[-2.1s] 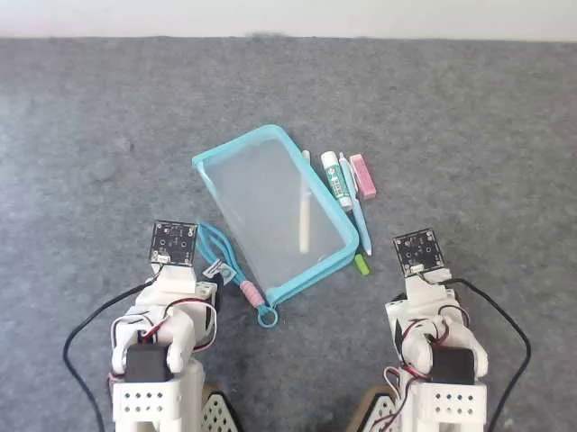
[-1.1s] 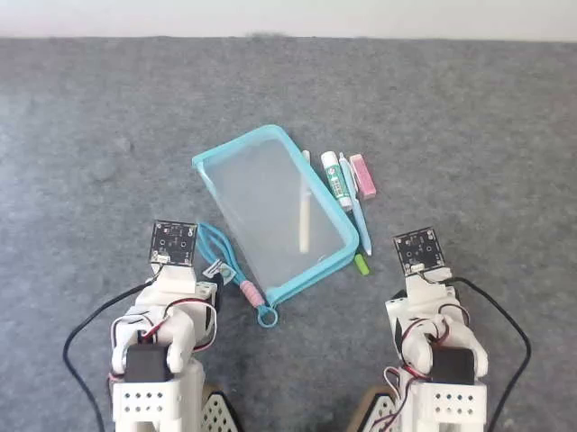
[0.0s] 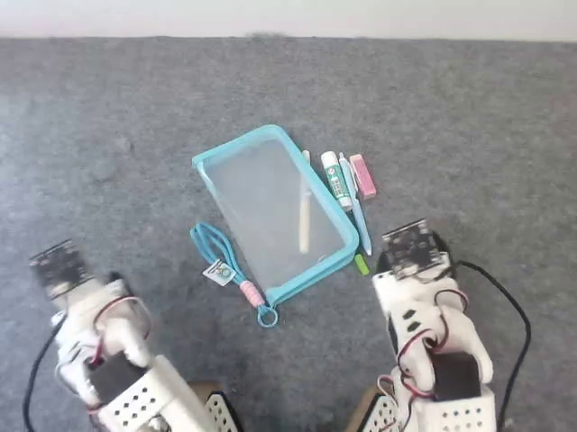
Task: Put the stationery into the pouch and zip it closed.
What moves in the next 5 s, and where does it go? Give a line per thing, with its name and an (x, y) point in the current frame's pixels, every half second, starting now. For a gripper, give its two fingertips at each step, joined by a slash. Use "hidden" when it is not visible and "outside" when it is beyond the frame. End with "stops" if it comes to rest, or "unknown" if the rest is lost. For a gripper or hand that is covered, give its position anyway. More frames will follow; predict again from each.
translucent zip pouch with blue trim: (275, 212) (275, 212) (275, 211) (276, 210) (276, 209) (274, 206) (270, 186) (268, 175) (273, 172) (283, 180) (283, 183)
left gripper: (92, 284)/(112, 273) (63, 295)/(82, 283) (59, 300)/(77, 288) (59, 300)/(77, 288) (59, 300)/(77, 288) (59, 300)/(77, 288) (59, 300)/(77, 288) (59, 300)/(77, 288) (59, 300)/(77, 288) (62, 298)/(80, 287) (67, 296)/(86, 285)
right gripper: (385, 249)/(433, 230) (298, 275)/(333, 247) (250, 289)/(277, 257) (239, 287)/(263, 255) (241, 277)/(264, 256) (251, 265)/(258, 258) (253, 229)/(261, 222) (245, 212)/(252, 204) (256, 210)/(263, 203) (278, 234)/(293, 223) (272, 247)/(302, 229)

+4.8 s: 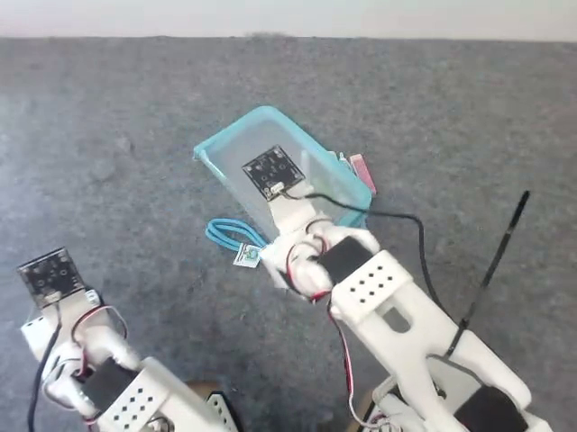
right gripper: (279, 243)/(306, 225) (263, 253)/(296, 236) (247, 258)/(281, 240) (233, 256)/(260, 234) (218, 253)/(239, 229) (236, 230)/(248, 216) (287, 229)/(294, 222) (374, 267)/(384, 258) (382, 283)/(405, 260) (324, 285)/(338, 251) (314, 277)/(324, 242)

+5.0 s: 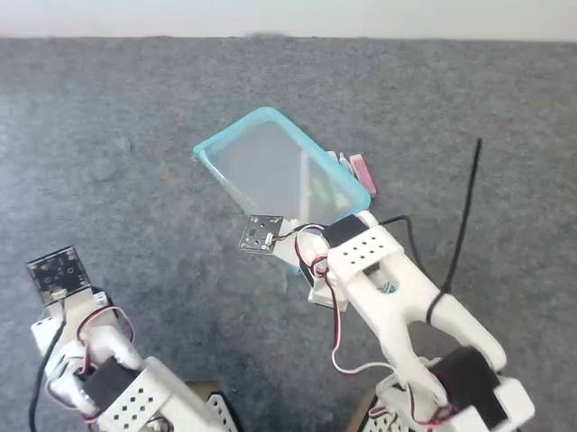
translucent zip pouch with blue trim: (283, 187) (282, 186) (282, 180) (281, 177) (281, 177) (282, 177) (282, 176) (283, 173) (280, 175) (276, 178) (274, 182)
left gripper: (74, 296)/(93, 287) (74, 296)/(93, 287) (74, 296)/(93, 287) (74, 296)/(93, 287) (74, 296)/(93, 287) (74, 296)/(93, 287) (74, 296)/(93, 287) (78, 293)/(98, 286) (112, 258)/(143, 259) (150, 232)/(192, 243) (177, 225)/(227, 245)
right gripper: (314, 277)/(324, 242) (313, 272)/(321, 242) (324, 269)/(330, 247) (323, 268)/(330, 242) (321, 262)/(330, 235) (324, 251)/(334, 230) (328, 240)/(338, 226) (332, 234)/(340, 225) (325, 230)/(332, 223) (314, 228)/(320, 221) (304, 227)/(310, 219)

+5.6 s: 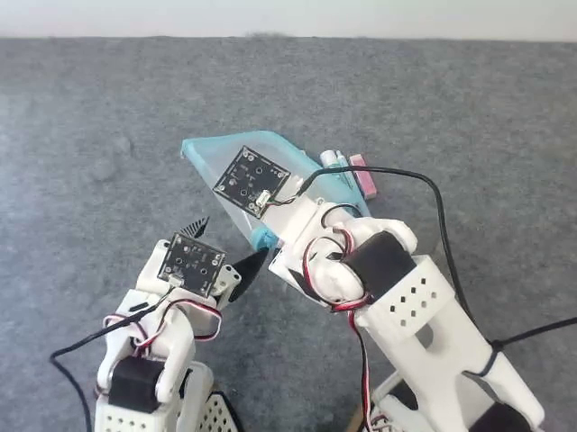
translucent zip pouch with blue trim: (271, 185) (267, 186) (266, 187) (263, 185) (260, 185) (252, 175) (255, 175) (256, 179) (257, 183) (258, 187) (261, 186)
left gripper: (209, 217)/(269, 247) (207, 216)/(264, 249) (204, 217)/(259, 244) (206, 216)/(262, 239) (208, 220)/(257, 238) (209, 219)/(242, 233) (211, 220)/(230, 230) (209, 229)/(224, 237) (206, 238)/(218, 244) (204, 247)/(212, 250) (209, 247)/(217, 250)
right gripper: (291, 225)/(298, 218) (282, 232)/(289, 225) (281, 236)/(288, 229) (290, 226)/(297, 219) (291, 225)/(298, 218) (297, 236)/(303, 229) (290, 262)/(298, 253) (300, 264)/(311, 252) (310, 267)/(324, 251) (319, 269)/(336, 249) (291, 263)/(310, 239)

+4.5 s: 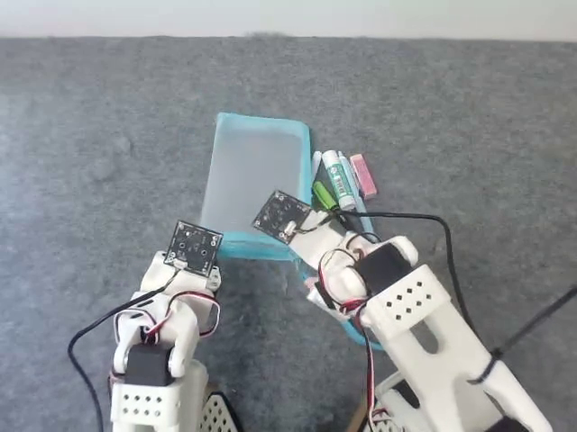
translucent zip pouch with blue trim: (258, 187) (261, 186) (264, 184) (263, 175) (263, 167) (265, 162) (268, 156) (268, 158) (267, 157) (266, 154) (268, 160)
left gripper: (204, 247)/(212, 250) (209, 247)/(217, 250) (212, 246)/(220, 249) (210, 246)/(218, 248) (205, 244)/(215, 247) (179, 238)/(197, 241) (146, 226)/(174, 227) (123, 227)/(152, 224) (123, 228)/(154, 225) (129, 228)/(160, 227) (139, 227)/(178, 229)
right gripper: (319, 269)/(336, 249) (291, 263)/(310, 239) (270, 253)/(291, 227) (278, 232)/(299, 208) (281, 227)/(299, 206) (287, 217)/(298, 205) (288, 214)/(299, 200) (274, 225)/(289, 199) (272, 225)/(282, 196) (275, 213)/(279, 197) (277, 209)/(280, 200)

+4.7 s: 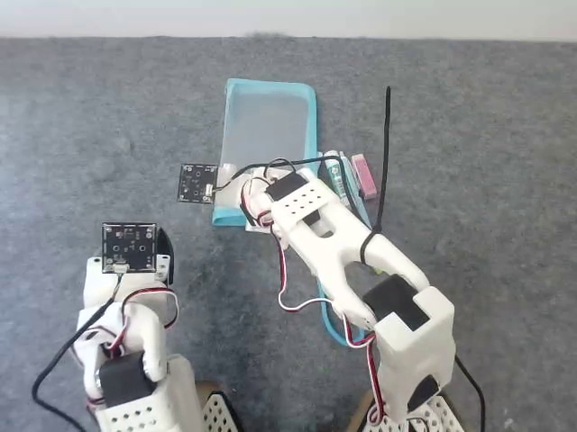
translucent zip pouch with blue trim: (267, 153) (269, 164) (272, 176) (272, 178) (269, 175) (267, 169) (265, 164) (264, 160) (269, 163) (275, 168) (274, 168)
left gripper: (129, 228)/(160, 227) (146, 227)/(190, 230) (164, 227)/(220, 234) (150, 229)/(208, 234) (119, 234)/(174, 233) (122, 234)/(177, 233) (127, 233)/(182, 234) (134, 232)/(189, 235) (138, 231)/(190, 235) (139, 230)/(188, 235) (161, 232)/(214, 241)
right gripper: (275, 208)/(278, 198) (278, 210)/(282, 201) (281, 213)/(286, 204) (274, 237)/(289, 209) (269, 253)/(282, 220) (268, 242)/(281, 214) (268, 226)/(279, 208) (269, 216)/(275, 207) (272, 218)/(277, 209) (276, 221)/(281, 212) (275, 215)/(281, 207)

